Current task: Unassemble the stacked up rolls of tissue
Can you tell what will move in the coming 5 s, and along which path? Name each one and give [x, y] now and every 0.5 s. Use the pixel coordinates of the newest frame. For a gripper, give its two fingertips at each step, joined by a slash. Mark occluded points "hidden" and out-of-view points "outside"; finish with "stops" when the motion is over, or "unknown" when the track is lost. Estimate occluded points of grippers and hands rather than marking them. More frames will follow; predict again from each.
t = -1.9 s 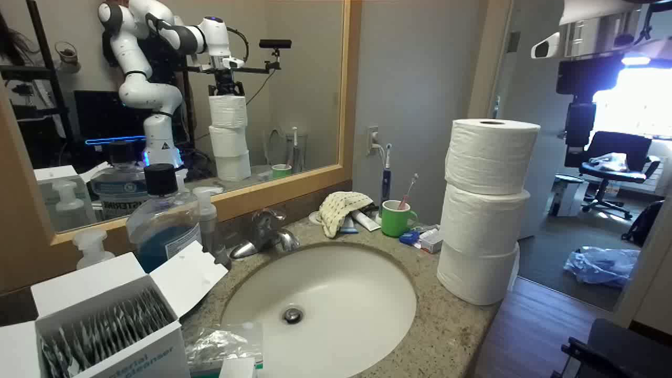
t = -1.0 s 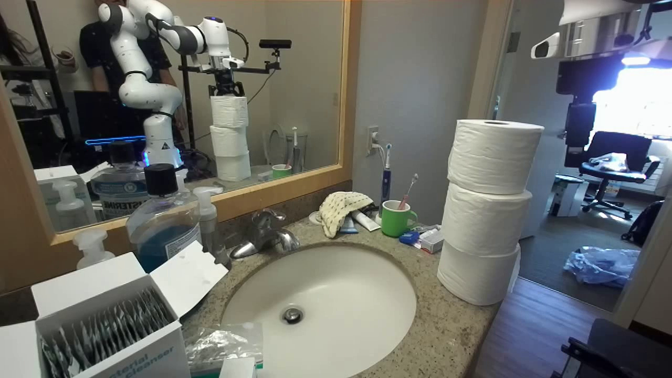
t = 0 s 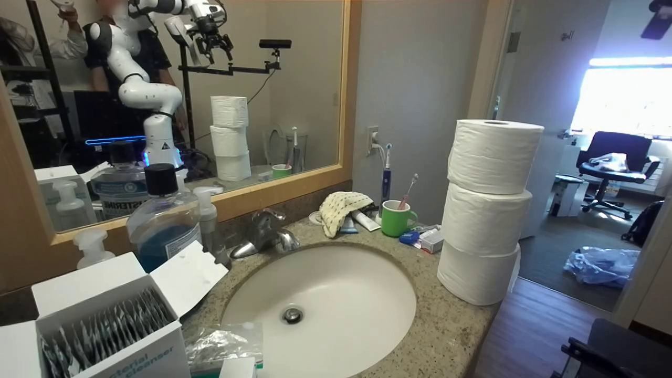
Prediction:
gripper: [649, 28]/[646, 35] outside outside [518, 9]/[509, 6] [519, 30]/[512, 29] [533, 60]/[530, 60] [542, 87]/[539, 88] [528, 87]/[526, 85] [520, 90]/[518, 88] [510, 89]/[508, 87] [502, 100]/[499, 99]

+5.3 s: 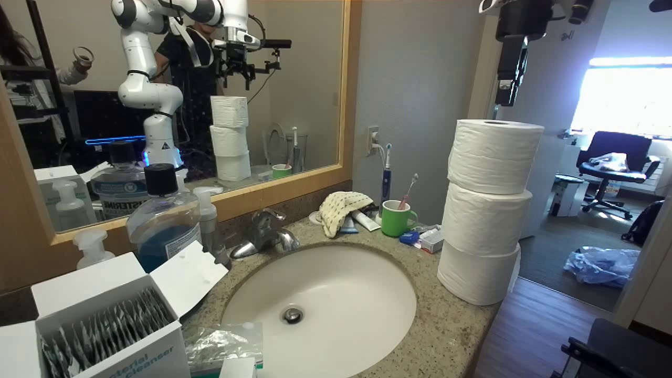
gripper: [505, 106]/[501, 104] [512, 112]/[507, 110] [507, 115]/[503, 113] [508, 121]/[503, 118] [506, 125]/[502, 123] [506, 128]/[501, 125] [504, 127]/[498, 125] [503, 122]/[498, 121] [504, 123]/[499, 123] [500, 129]/[495, 129] [497, 136]/[494, 137]

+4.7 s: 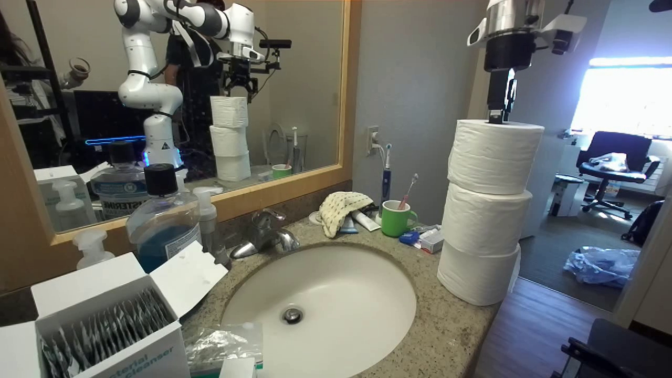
white toilet paper roll: [494, 156] [495, 156] [502, 141] [503, 110] [492, 89] [476, 82] [459, 99] [441, 126] [423, 167] [396, 205] [373, 238]
gripper: [499, 131]/[494, 132] [497, 136]/[495, 136] [505, 123]/[502, 124] [505, 90]/[503, 91] [494, 63]/[493, 65] [471, 52]/[473, 55] [451, 53]/[456, 58] [427, 76]/[434, 82] [404, 127]/[412, 133] [382, 163]/[389, 172] [362, 194]/[366, 206]

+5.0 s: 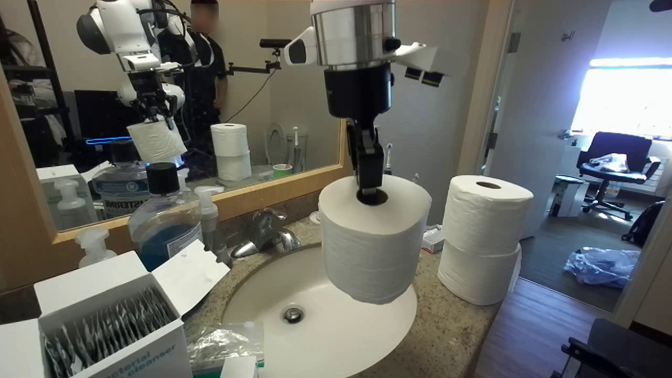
white toilet paper roll: [373, 238] [384, 277] [374, 292] [364, 306] [353, 320] [352, 347] [351, 370] [343, 376] [330, 376] [321, 370] [315, 365]
gripper: [362, 194]/[366, 206] [368, 229]/[375, 244] [372, 243]/[382, 260] [372, 245]/[381, 262] [335, 265]/[345, 282] [321, 304]/[334, 324] [317, 342]/[335, 365] [311, 374]/outside outside [295, 342]/[312, 359] [290, 338]/[306, 354]

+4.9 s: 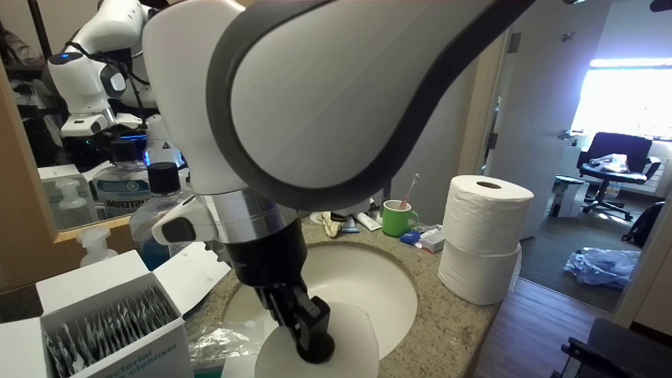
white toilet paper roll: [318, 363] [305, 371] stops
gripper: [292, 338]/[308, 354] [275, 352]/[291, 369] [272, 357]/[288, 374] [272, 357]/[288, 374] [272, 357]/[288, 374] [272, 357]/[288, 374] [272, 357]/[288, 374] [272, 357]/[288, 374] [271, 356]/[289, 375] [265, 347]/outside [263, 340]/[291, 373]

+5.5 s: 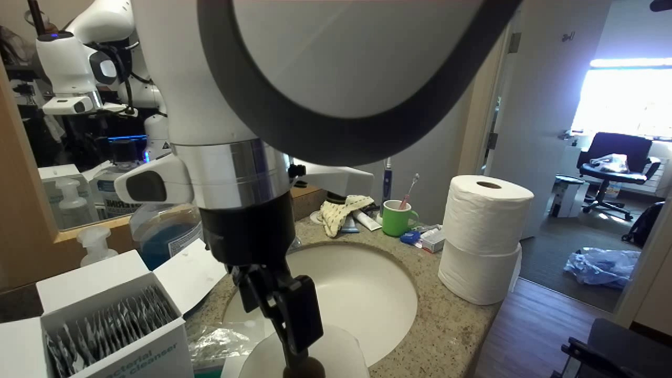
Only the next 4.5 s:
gripper: [253, 310]/[294, 358] [267, 259]/[295, 293] [319, 222]/[332, 235] [334, 216]/[334, 216] [337, 182]/[344, 189] [360, 170]/[377, 180] [390, 160]/[412, 166] [425, 136]/[439, 136] [387, 172]/[408, 180] [333, 225]/[364, 251]

